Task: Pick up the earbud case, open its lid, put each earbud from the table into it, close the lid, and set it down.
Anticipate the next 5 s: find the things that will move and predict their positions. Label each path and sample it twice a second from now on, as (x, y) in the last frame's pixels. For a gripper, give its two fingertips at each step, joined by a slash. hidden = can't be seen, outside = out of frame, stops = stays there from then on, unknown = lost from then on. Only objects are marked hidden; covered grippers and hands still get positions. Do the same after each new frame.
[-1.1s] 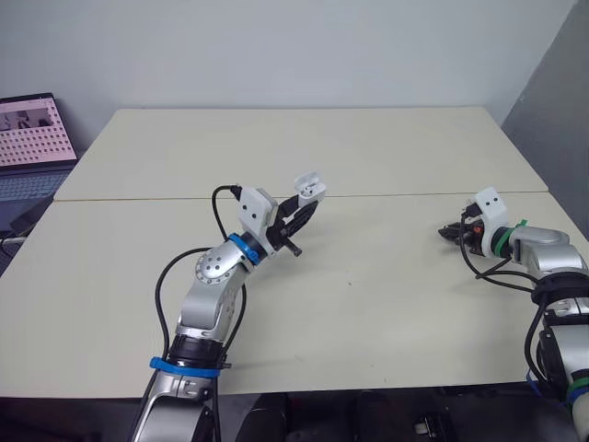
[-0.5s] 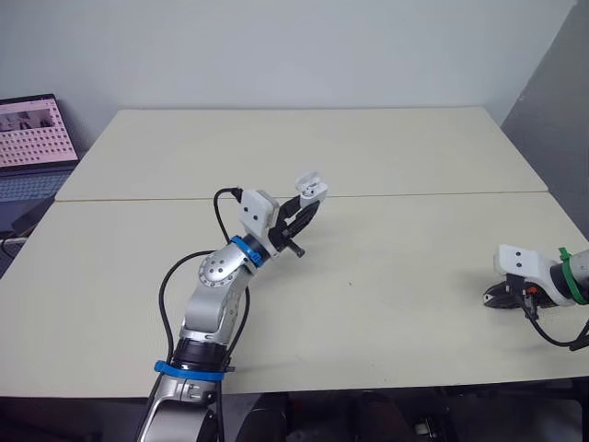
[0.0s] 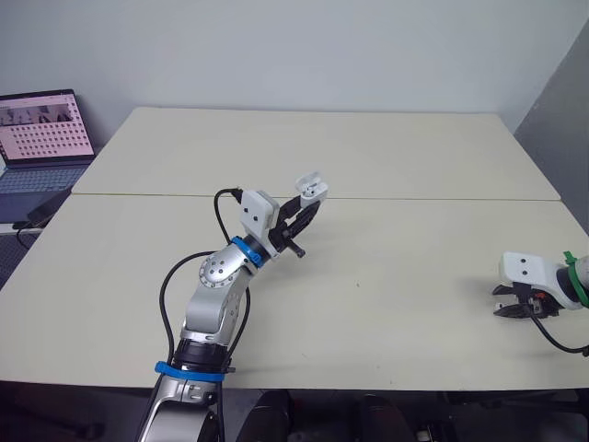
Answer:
white earbud case: (312, 189) (312, 189) (315, 190) (329, 194) (344, 196) (344, 197) (344, 198) (343, 211) (355, 241) (348, 239) (329, 248)
white earbud: (499, 306) (497, 305) (464, 283) (394, 221) (358, 176) (355, 182) (351, 192) (350, 209) (364, 243) hidden hidden
white earbud: (309, 192) (309, 192) (311, 193) (324, 196) (338, 196) (339, 197) (338, 198) (338, 212) (352, 244) hidden hidden
left gripper: (307, 193)/(320, 202) (307, 193)/(320, 202) (310, 195)/(323, 203) (324, 199)/(336, 208) (339, 202)/(351, 211) (339, 203)/(351, 212) (339, 203)/(351, 213) (337, 216)/(348, 226) (350, 242)/(357, 256) (342, 238)/(351, 249) (330, 249)/(338, 255)
right gripper: (491, 293)/(493, 313) (491, 296)/(493, 311) (461, 277)/(460, 289) (392, 215)/(387, 226) (356, 171)/(350, 180) (355, 175)/(347, 186) (360, 182)/(349, 197) (380, 162)/(368, 174) (350, 208)/(347, 213) (356, 218)/(352, 224) (387, 233)/(371, 259)

